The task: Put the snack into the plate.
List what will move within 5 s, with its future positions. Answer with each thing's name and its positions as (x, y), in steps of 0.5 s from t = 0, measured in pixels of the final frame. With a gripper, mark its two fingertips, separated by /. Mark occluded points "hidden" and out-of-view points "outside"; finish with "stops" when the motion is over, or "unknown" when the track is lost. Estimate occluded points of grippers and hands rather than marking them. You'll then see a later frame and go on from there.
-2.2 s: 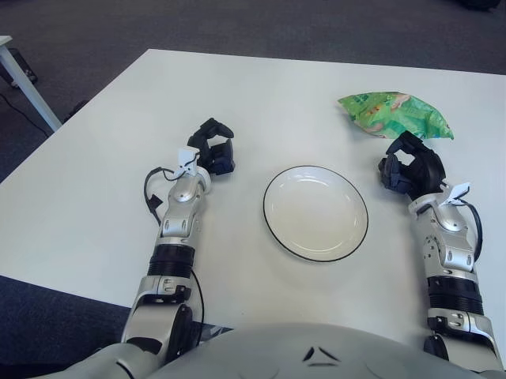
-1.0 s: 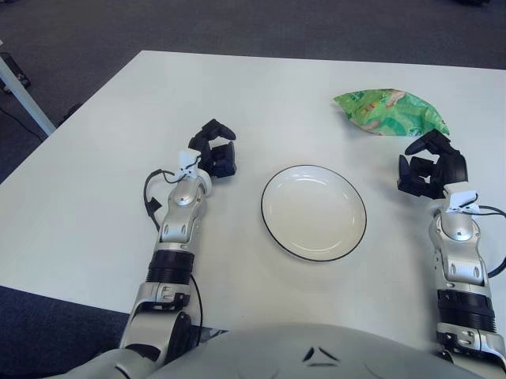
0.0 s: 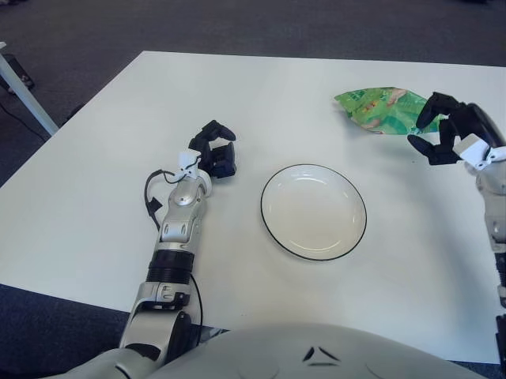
green chip bag: (392, 111) (392, 111) (392, 111) (392, 111) (391, 110) (387, 110) (382, 111) (382, 113) (386, 119) (391, 119) (397, 109)
right gripper: (408, 137)/(417, 126) (416, 117)/(426, 95) (407, 102)/(413, 66) (400, 97)/(405, 55) (384, 101)/(393, 65) (371, 111)/(380, 83) (366, 120)/(373, 94) (368, 123)/(374, 96) (376, 132)/(382, 102) (384, 134)/(391, 101) (392, 125)/(398, 90)

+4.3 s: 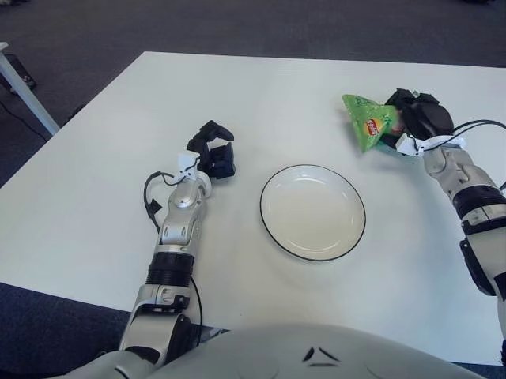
green chip bag: (389, 122) (395, 113) (400, 103) (402, 95) (386, 93) (367, 103) (345, 130) (323, 158) (319, 184) (320, 193) (321, 198)
right gripper: (380, 137)/(387, 106) (389, 129)/(395, 95) (397, 120)/(403, 83) (402, 113)/(406, 73) (389, 113)/(388, 69) (376, 121)/(368, 78) (362, 141)/(342, 105) (349, 160)/(316, 133) (346, 184)/(305, 158) (348, 201)/(306, 167) (358, 217)/(297, 172)

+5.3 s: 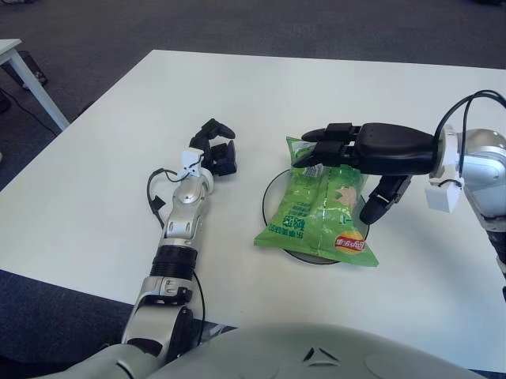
left gripper: (232, 141)/(235, 137) (232, 140)/(235, 137) (233, 141)/(236, 137) (233, 140)/(236, 136) (233, 140)/(236, 136) (235, 140)/(238, 135) (240, 141)/(244, 136) (242, 142)/(246, 136) (241, 140)/(245, 136) (240, 138)/(243, 135) (238, 137)/(241, 134)
right gripper: (363, 220)/(293, 165) (382, 212)/(304, 147) (409, 190)/(327, 118) (397, 162)/(349, 94) (386, 139)/(372, 82) (385, 121)/(393, 92) (406, 114)/(407, 111) (410, 130)/(408, 133) (411, 141)/(407, 144) (411, 146)/(407, 150) (410, 147)/(405, 150)

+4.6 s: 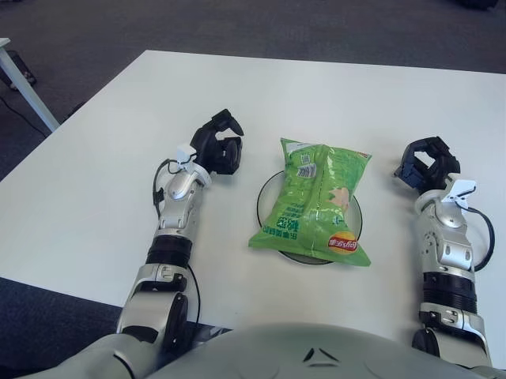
right gripper: (410, 147)/(406, 152) (410, 147)/(405, 149) (409, 146)/(404, 147) (408, 146)/(402, 144) (402, 148)/(396, 148) (398, 148)/(392, 150) (394, 150)/(389, 151) (390, 150)/(389, 150) (398, 142)/(400, 138) (392, 142)/(395, 138) (385, 147)/(388, 143)

